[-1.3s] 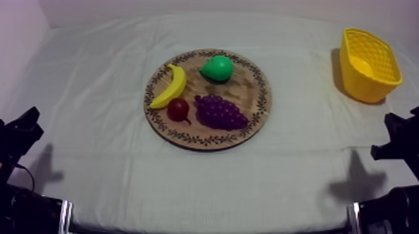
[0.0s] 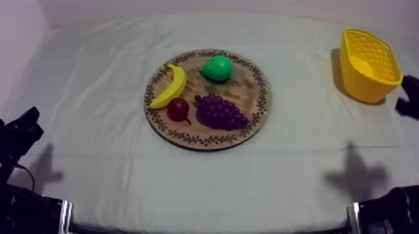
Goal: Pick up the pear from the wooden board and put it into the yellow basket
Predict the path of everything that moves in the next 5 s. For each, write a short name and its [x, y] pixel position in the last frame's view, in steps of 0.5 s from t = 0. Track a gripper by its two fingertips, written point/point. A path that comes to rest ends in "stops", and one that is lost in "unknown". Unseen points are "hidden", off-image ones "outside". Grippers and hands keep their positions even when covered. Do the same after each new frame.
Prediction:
robot's right gripper: [403, 85]/[403, 85] [412, 13]/[412, 13] outside outside [279, 2]/outside [255, 30]/[276, 7] [233, 52]/[251, 27] [219, 74]/[236, 49] [210, 86]/[227, 61] [208, 88]/[226, 64] [211, 81]/[225, 65]

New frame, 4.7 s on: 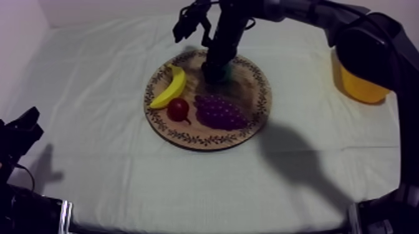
green toy pear: [218, 69] [220, 70] [245, 35] [316, 0] [369, 26] [373, 62] [358, 65] [361, 65] [364, 64] stops
robot's right gripper: [209, 82]/[226, 63] [212, 78]/[227, 63] [236, 43]/[254, 29] outside [365, 24]/[386, 27] [367, 49]/[391, 55] [373, 37]/[401, 46] [402, 23]/[418, 30] [415, 62]/[416, 62] [386, 117]/[386, 117] [385, 120]/[385, 120]

